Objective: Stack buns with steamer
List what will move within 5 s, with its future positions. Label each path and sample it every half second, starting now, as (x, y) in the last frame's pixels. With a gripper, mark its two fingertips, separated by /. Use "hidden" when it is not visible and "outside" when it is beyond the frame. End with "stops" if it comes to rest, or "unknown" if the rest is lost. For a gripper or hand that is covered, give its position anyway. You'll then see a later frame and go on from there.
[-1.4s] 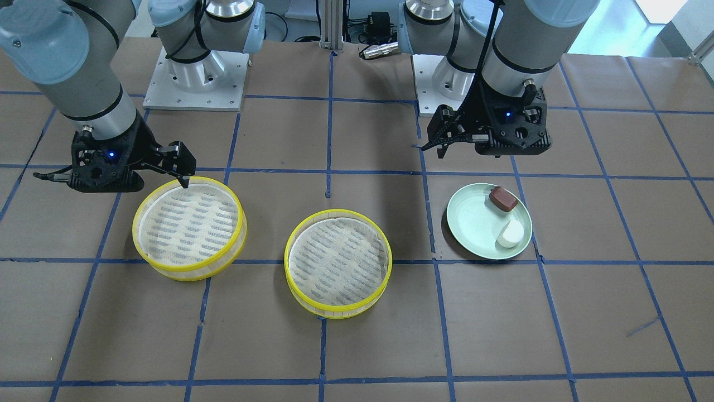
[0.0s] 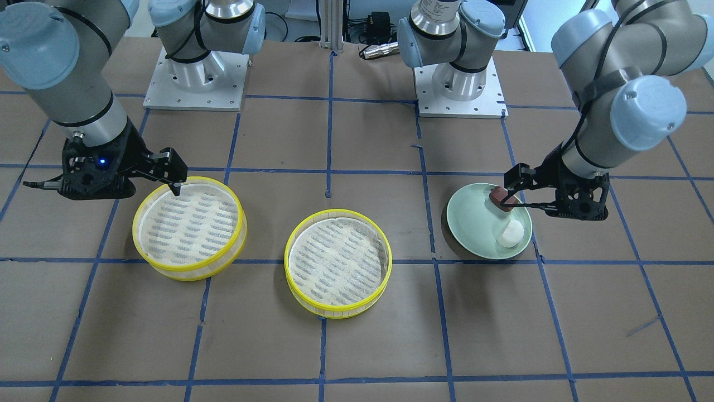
yellow-rimmed steamer tray: (190, 228) (190, 228) (190, 228) (190, 228) (190, 228) (192, 228) (195, 230) (190, 239) (214, 233) (256, 237) (298, 242)
white bun: (510, 233) (510, 233) (510, 233) (498, 239) (436, 246) (371, 242) (350, 234) (350, 234) (350, 234) hidden hidden
robot's left gripper: (553, 196)/(510, 192) (535, 235)/(499, 225) (519, 232)/(497, 225) (500, 236)/(497, 235) (436, 248)/(433, 247) (364, 243)/(354, 242) (371, 239)/(338, 235) (410, 243)/(371, 237) (490, 225)/(451, 219) (526, 204)/(489, 199) (512, 201)/(502, 200)
robot's right gripper: (177, 193)/(125, 195) (146, 213)/(97, 215) (153, 231)/(108, 232) (158, 232)/(119, 233) (159, 231)/(125, 232) (158, 232)/(131, 232) (145, 234)/(141, 234) (138, 236)/(134, 236) (156, 224)/(152, 224) (212, 220)/(208, 220) (274, 229)/(270, 228)

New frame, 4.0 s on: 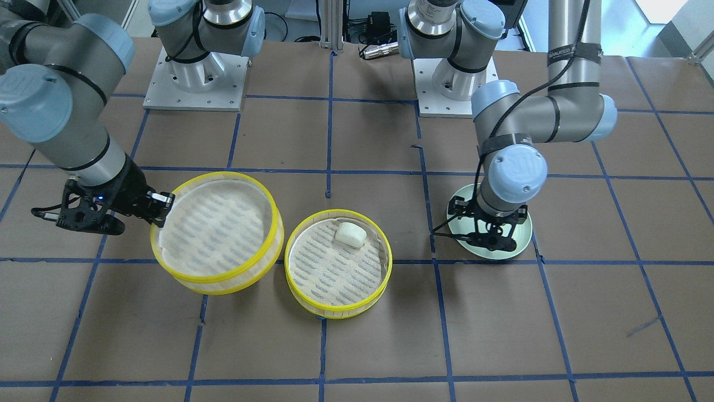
yellow-rimmed steamer tray: (218, 232) (260, 237) (302, 242) (339, 247) (337, 248) stops
brown bun: hidden hidden hidden (496, 208) (467, 198) (445, 193) (425, 194) (408, 201) (391, 208) (383, 211) (313, 261)
robot's left gripper: (497, 222)/(458, 216) (526, 204)/(490, 198) (511, 201)/(503, 200) (500, 210)/(498, 209) (474, 200)/(472, 200) (448, 188)/(446, 187) (435, 188)/(433, 187) (406, 199)/(403, 199) (394, 206)/(392, 205) (392, 207)/(389, 207) (397, 206)/(372, 204)
robot's right gripper: (161, 223)/(158, 223) (217, 220)/(214, 220) (277, 230)/(273, 229) (285, 232)/(282, 232) (285, 233)/(281, 232) (280, 235)/(276, 235) (281, 234)/(277, 234) (282, 233)/(279, 232) (283, 233)/(280, 232) (284, 233)/(280, 232) (293, 233)/(277, 229)

